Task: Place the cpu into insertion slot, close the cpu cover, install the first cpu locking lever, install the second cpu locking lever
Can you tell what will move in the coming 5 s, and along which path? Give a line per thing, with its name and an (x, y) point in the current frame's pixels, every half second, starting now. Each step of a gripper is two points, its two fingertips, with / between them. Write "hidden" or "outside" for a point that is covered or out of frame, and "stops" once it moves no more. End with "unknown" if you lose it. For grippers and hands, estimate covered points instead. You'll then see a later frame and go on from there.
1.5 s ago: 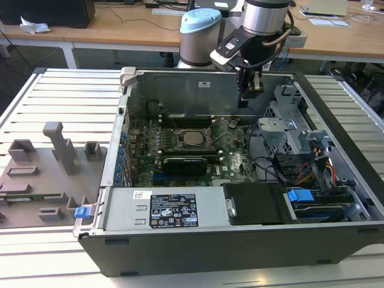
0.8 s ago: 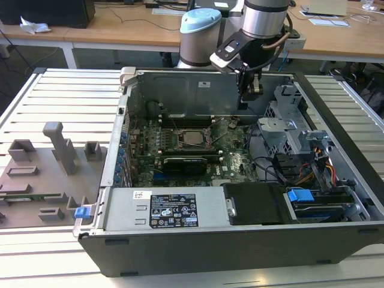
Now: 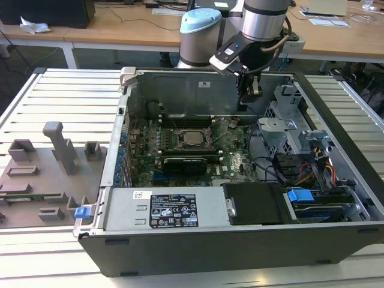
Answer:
gripper: (241, 110)/(241, 110) (241, 111)/(241, 111) (241, 113)/(240, 112) (240, 114)/(240, 114) (240, 116)/(240, 116) (239, 120)/(239, 120) (236, 122)/(236, 122) (234, 124)/(234, 124) (230, 126)/(230, 126) (226, 126)/(226, 126) (223, 126)/(223, 126)

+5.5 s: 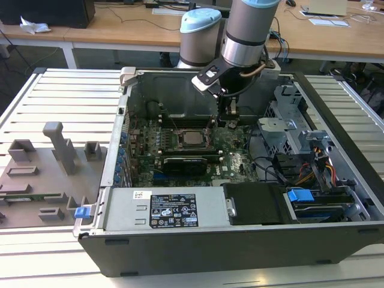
metal CPU socket cover: (209, 131) (208, 131) (207, 131) (206, 130) (202, 133) (194, 137) stops
metal CPU locking lever: (214, 135) (213, 134) (212, 134) (211, 134) (210, 134) (209, 134) (208, 134) (207, 134) (206, 134) stops
gripper: (221, 126)/(221, 126) (218, 126)/(218, 126) (217, 126)/(217, 126) (215, 126)/(215, 126) (214, 126)/(214, 126) (212, 127)/(212, 126) (211, 127)/(211, 126) (209, 127)/(209, 126) (208, 127)/(208, 127) (205, 127)/(205, 127) (203, 129)/(203, 129)

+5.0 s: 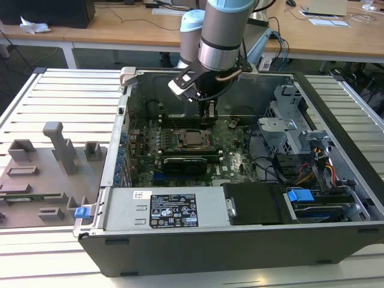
metal CPU locking lever: (204, 134) (202, 135) (200, 136) (199, 138) (197, 140) (196, 141) (195, 142) (194, 143) stops
gripper: (203, 129)/(203, 129) (198, 130)/(198, 130) (195, 131)/(195, 130) (189, 131)/(189, 131) (184, 132)/(184, 132) (183, 134)/(183, 134) (181, 136)/(181, 136) (180, 137)/(180, 137) (182, 138)/(182, 138) (186, 138)/(186, 137) (193, 137)/(193, 137)

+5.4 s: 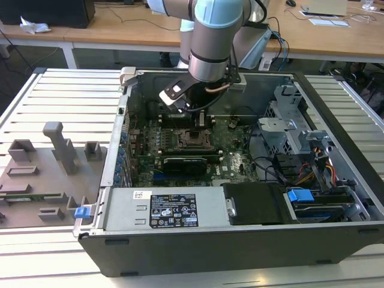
gripper: (194, 136)/(194, 136) (194, 135)/(194, 134) (195, 133)/(194, 133) (195, 131)/(195, 131) (195, 130)/(195, 130) (195, 129)/(195, 129) (195, 128)/(195, 128) (195, 127)/(195, 127) (195, 126)/(195, 126) stops

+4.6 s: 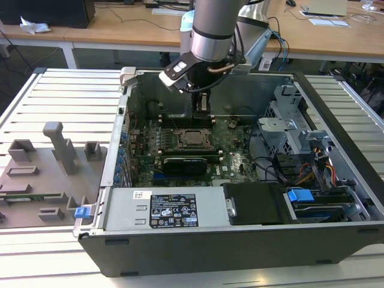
gripper: (195, 124)/(195, 124) (196, 122)/(196, 122) (196, 120)/(196, 120) (196, 117)/(196, 117) (196, 113)/(196, 113) stops

